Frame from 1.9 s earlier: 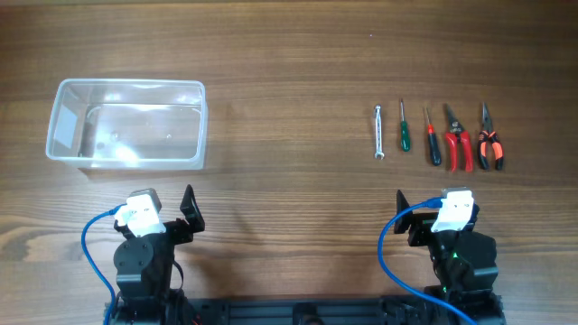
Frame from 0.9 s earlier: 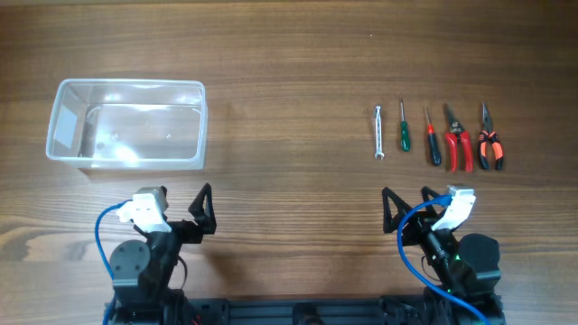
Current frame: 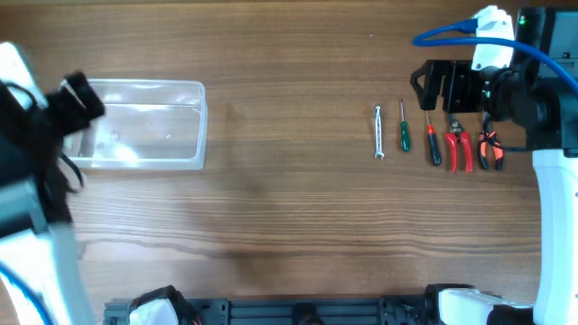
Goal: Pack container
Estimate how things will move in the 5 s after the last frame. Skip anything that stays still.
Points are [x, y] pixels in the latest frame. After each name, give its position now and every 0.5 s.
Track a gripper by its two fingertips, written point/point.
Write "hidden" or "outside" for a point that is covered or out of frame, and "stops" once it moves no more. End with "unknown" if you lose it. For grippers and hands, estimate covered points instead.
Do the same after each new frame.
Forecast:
clear plastic container: [127, 124] [127, 124] [130, 122] [135, 119] [157, 119] [244, 126] [301, 125] [284, 126] [274, 127] stops
left gripper: [32, 77]/[79, 73] [58, 83]/[74, 102] [67, 93]/[72, 114] [65, 106]/[74, 116] [81, 115]/[94, 116] [171, 110]/[184, 112] [227, 116]/[240, 115] [212, 115]/[225, 115] [171, 112]/[190, 112] [91, 106]/[126, 105] [27, 101]/[74, 98]
right gripper: [413, 78]/[447, 74] [415, 114]/[446, 113] [416, 130]/[446, 130] [416, 133]/[446, 133] [416, 134]/[446, 134] [416, 128]/[446, 128] [416, 125]/[446, 125] [416, 125]/[446, 125] [428, 116]/[458, 118] [455, 95]/[487, 100] [478, 83]/[509, 92]

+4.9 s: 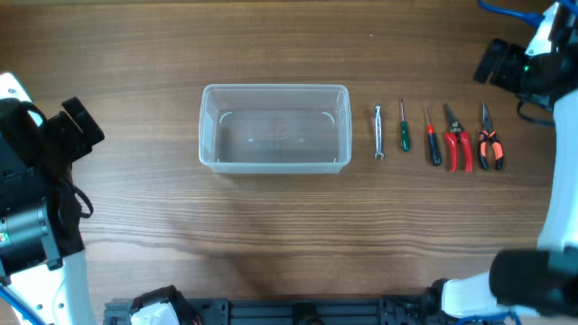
orange and black pliers: [490, 138] [490, 138] [491, 138] hidden hidden hidden [256, 120] stops
right gripper: [478, 78]/[510, 87] [477, 105]/[505, 111] [475, 132]/[500, 135] [466, 107]/[487, 108] [379, 99]/[394, 94] [261, 122]/[270, 109] [262, 128]/[271, 110] [418, 91]/[442, 88] [461, 109]/[487, 112] [449, 135]/[472, 138] [445, 137]/[468, 141]

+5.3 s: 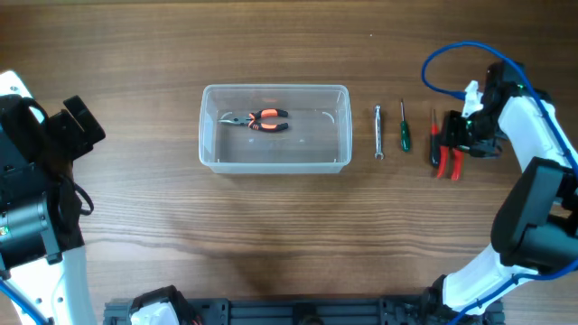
red-handled cutters: [450, 146] [451, 146] [452, 148] [453, 148] [456, 148] [392, 119] [296, 103] [309, 120] stops
right gripper: [443, 138]/[466, 143] [443, 148]/[464, 151] [446, 147]/[466, 150] [443, 153]/[464, 154] [448, 154]/[466, 154] [390, 129]/[405, 123] [303, 116]/[311, 100] [352, 120]/[367, 109] [431, 106]/[461, 109] [430, 130]/[455, 133] [431, 140]/[448, 143]

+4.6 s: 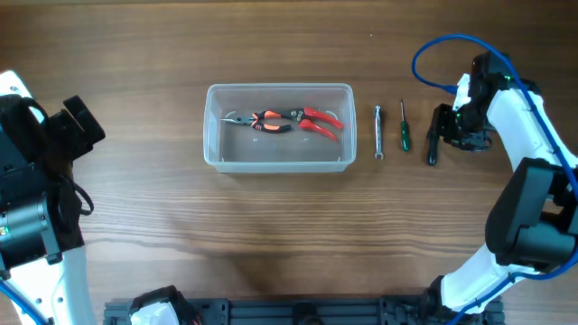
red and black screwdriver: [434, 139] [437, 139] [399, 140] [333, 141] [268, 142] [255, 143] stops
right gripper: [430, 135]/[453, 138] [432, 142]/[446, 144] [396, 145]/[406, 144] [336, 147]/[343, 141] [276, 148]/[281, 138] [267, 131]/[276, 116] [353, 133]/[371, 127] [410, 136]/[430, 137] [399, 133]/[414, 133] [370, 138]/[379, 135] [296, 154]/[300, 144]

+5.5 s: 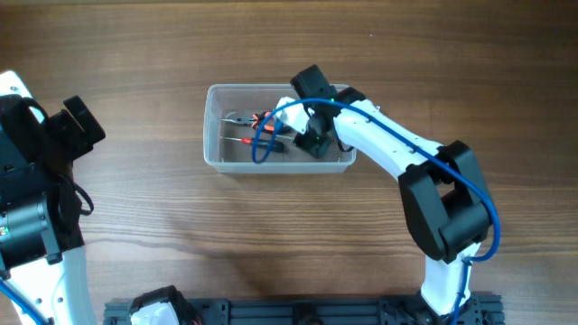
silver wrench: [378, 132] [378, 132] [378, 132] [389, 99] [377, 93] [346, 119] [314, 145] [308, 150] stops
right gripper: [305, 146]/[311, 134] [378, 95]/[399, 96] [372, 122]/[385, 123] [384, 94]/[394, 95] [405, 64]/[421, 67] [428, 48]/[456, 54] [451, 32]/[490, 41] [466, 53]/[515, 63] [480, 84]/[537, 94] [456, 135]/[516, 140] [408, 185]/[460, 184]

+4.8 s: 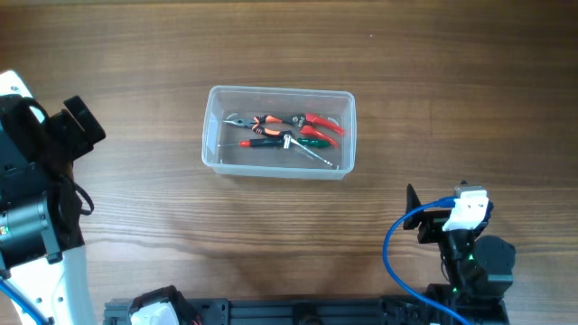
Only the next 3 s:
left gripper: [27, 99]/[77, 97] [27, 99]/[77, 97] [69, 128]/[121, 124] [111, 157]/[165, 152] [133, 173]/[186, 167] [136, 176]/[189, 171] [136, 176]/[189, 171]

